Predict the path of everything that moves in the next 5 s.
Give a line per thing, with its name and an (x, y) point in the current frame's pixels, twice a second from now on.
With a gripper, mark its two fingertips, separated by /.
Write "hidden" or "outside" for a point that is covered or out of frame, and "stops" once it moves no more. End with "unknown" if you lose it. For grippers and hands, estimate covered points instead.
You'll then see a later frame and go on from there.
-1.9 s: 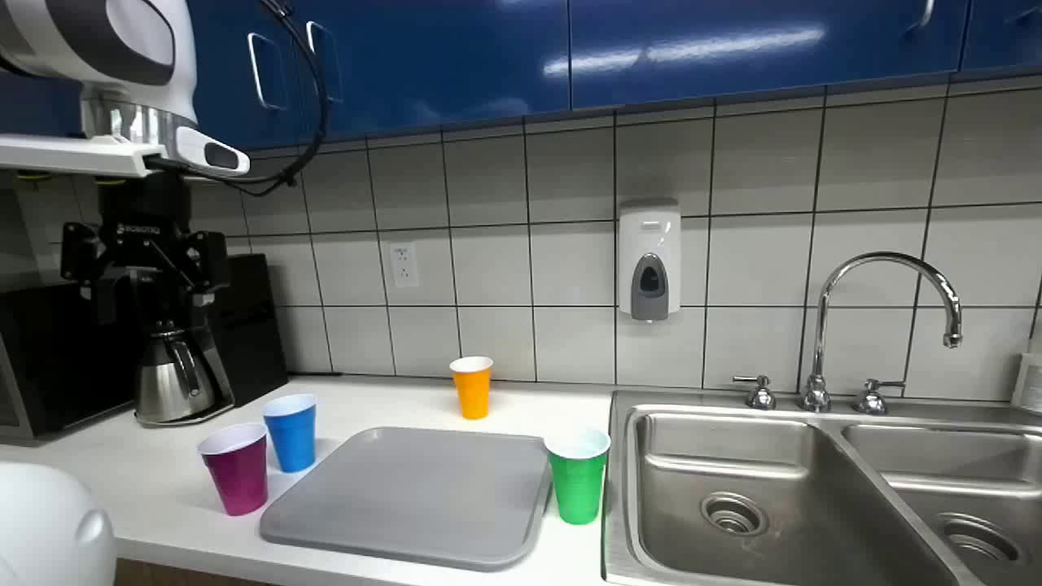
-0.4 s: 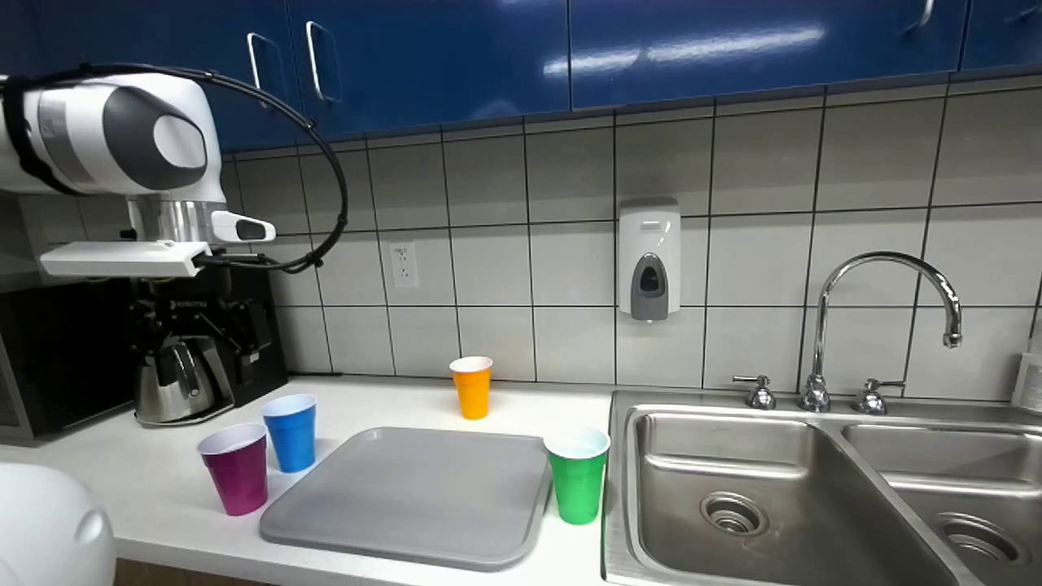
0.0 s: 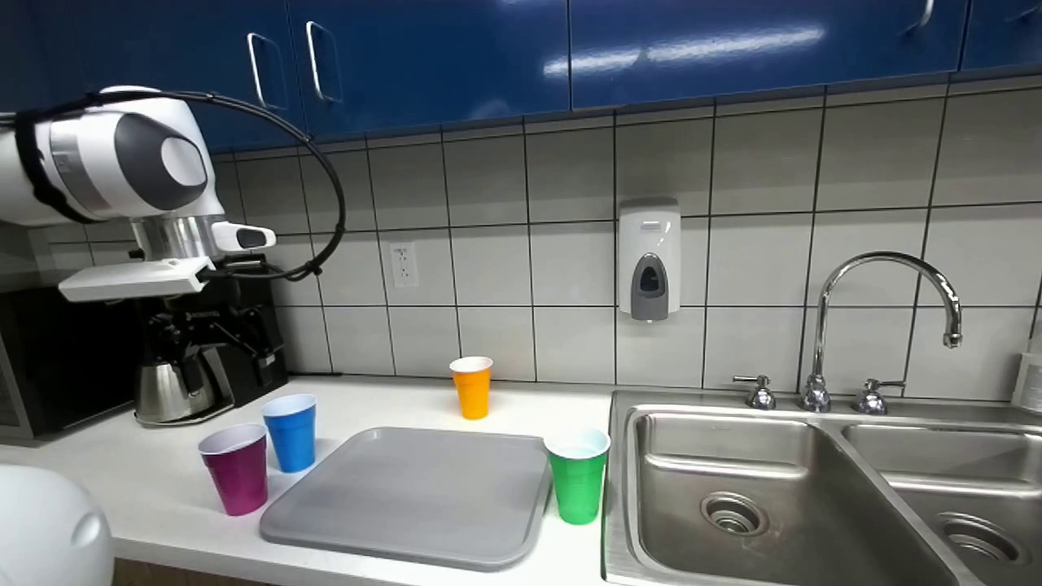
purple plastic cup: (236, 469) (236, 469) (236, 469) (236, 469) (236, 469) (236, 469) (236, 469) (234, 469) (233, 469) (225, 460) (217, 436)
gripper: (266, 382)/(200, 388) (283, 394)/(223, 402) (287, 412)/(232, 417) (277, 422)/(223, 427) (268, 432)/(213, 436) (276, 433)/(223, 435) (281, 441)/(229, 443) (268, 451)/(240, 452) (263, 450)/(261, 450) (252, 447)/(250, 447) (238, 415)/(236, 415)

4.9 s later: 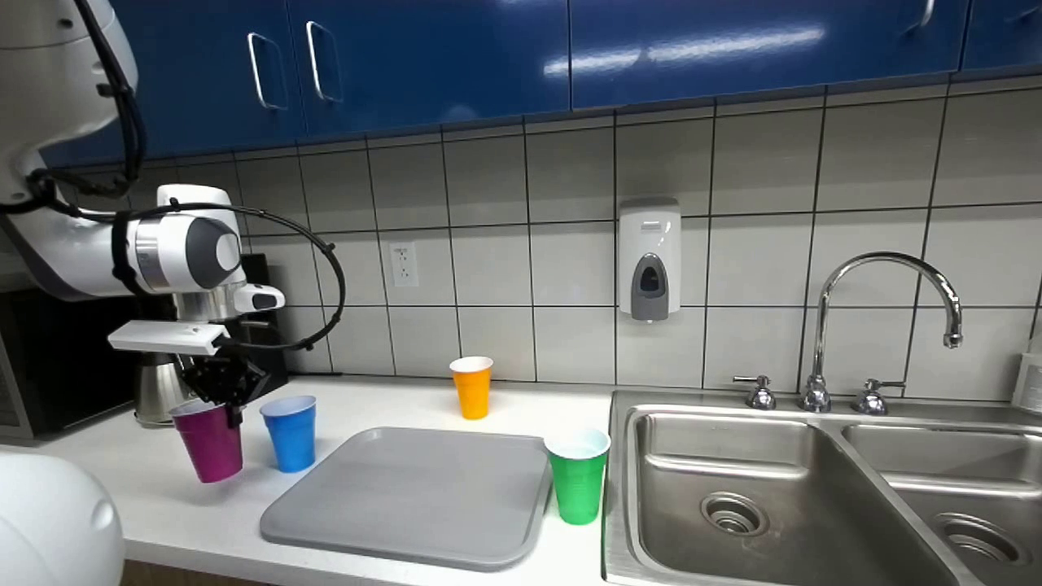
purple plastic cup: (208, 439) (239, 426) (270, 416) (294, 429) (300, 446) (299, 459) (300, 468) (302, 473) stops
gripper: (237, 424)/(235, 424) (259, 401)/(257, 401) (297, 401)/(295, 401) (321, 413)/(320, 412) (330, 432)/(328, 432) (326, 444)/(325, 444) (328, 450)/(326, 450) (330, 458)/(328, 458) (332, 460)/(330, 459) (345, 462)/(317, 461) (364, 449)/(309, 445)

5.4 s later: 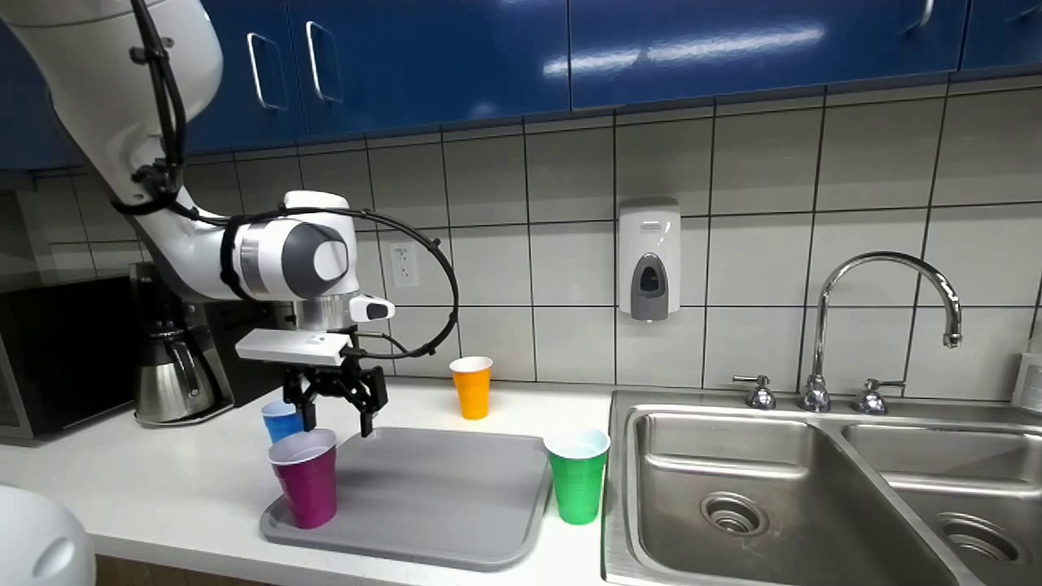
gripper: (367, 433)/(313, 430) (363, 405)/(309, 403) (356, 390)/(302, 389) (339, 392)/(285, 392) (334, 399)/(281, 400) (331, 400)/(281, 401) (336, 403)/(287, 404) (341, 404)/(293, 406) (341, 404)/(293, 405) (341, 408)/(293, 409) (341, 416)/(294, 417)

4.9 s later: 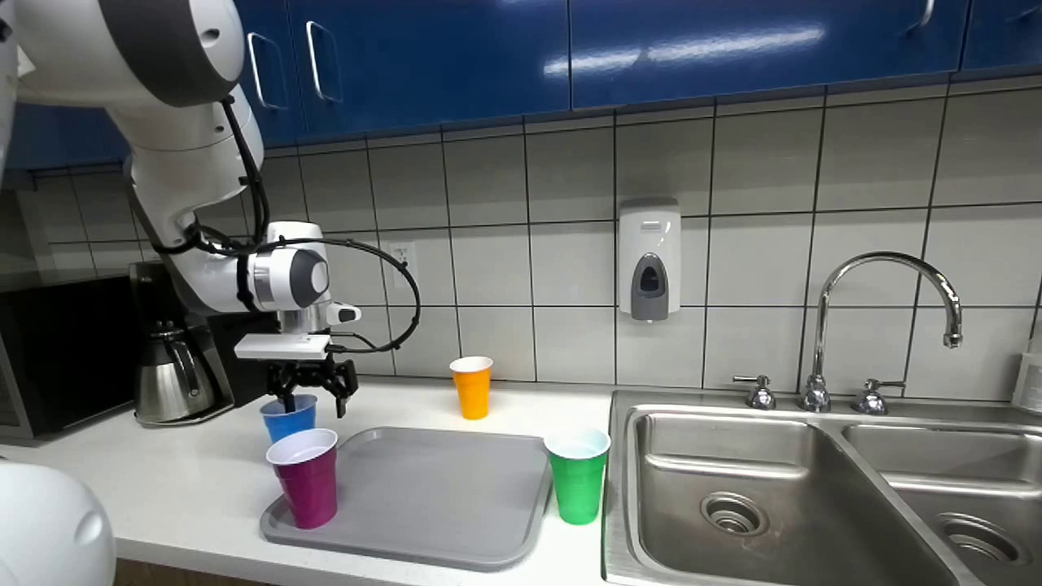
blue plastic cup: (291, 433) (291, 433) (292, 434) (295, 432) (302, 426) (309, 419) (326, 400) (341, 397) (353, 409) (359, 415) (364, 421)
gripper: (341, 414)/(294, 415) (338, 419)/(298, 420) (324, 427)/(312, 427) (318, 429)/(316, 429) (316, 425)/(315, 426) (327, 415)/(325, 415) (347, 396)/(345, 396) (360, 392)/(359, 392) (372, 405)/(371, 405) (378, 412)/(376, 412) (382, 416)/(381, 416)

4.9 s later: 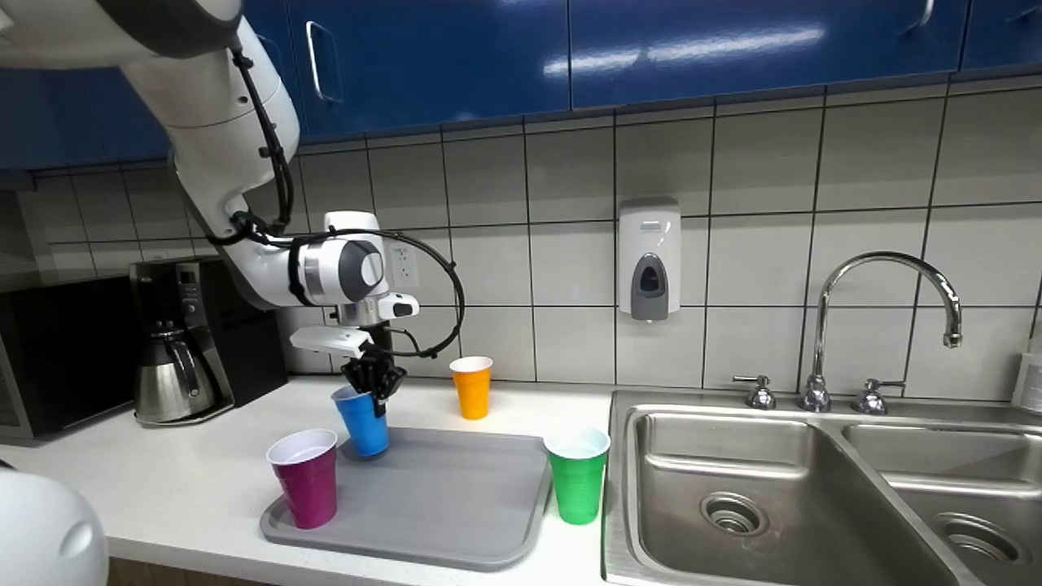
gripper: (381, 415)/(379, 415) (385, 419)/(384, 419) (382, 421)/(381, 421) (384, 426)/(381, 426) (395, 432)/(371, 425) (401, 427)/(364, 416) (403, 403)/(365, 394) (408, 382)/(370, 376) (415, 377)/(376, 372) stops

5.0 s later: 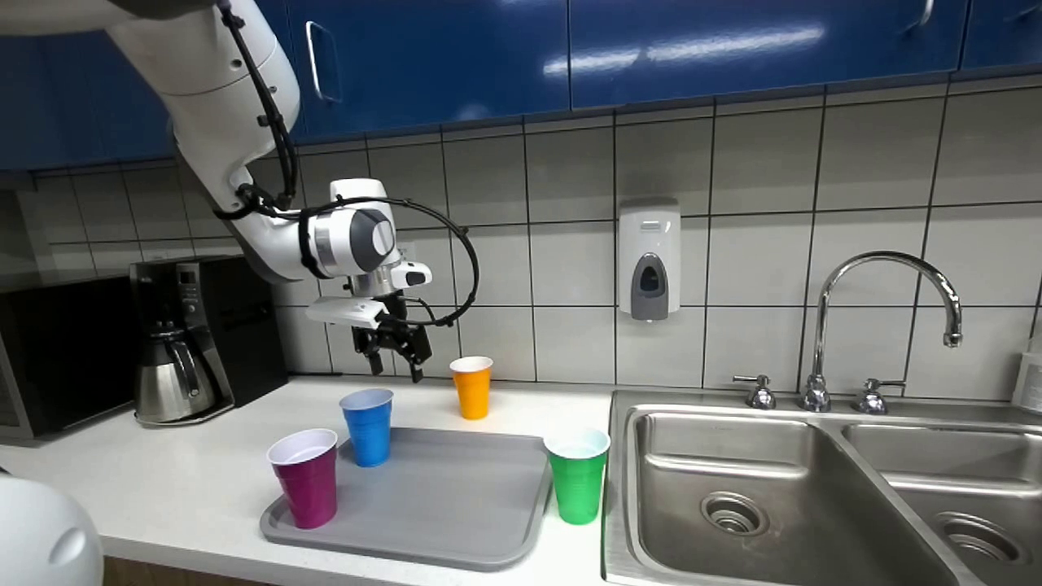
gripper: (418, 380)/(380, 374) (447, 379)/(410, 373) (469, 383)/(435, 376) (475, 379)/(443, 369) (486, 370)/(456, 359) (497, 374)/(470, 362) (504, 385)/(477, 373) (505, 389)/(479, 377) (498, 389)/(487, 384) (491, 386)/(489, 385) (486, 381)/(484, 381)

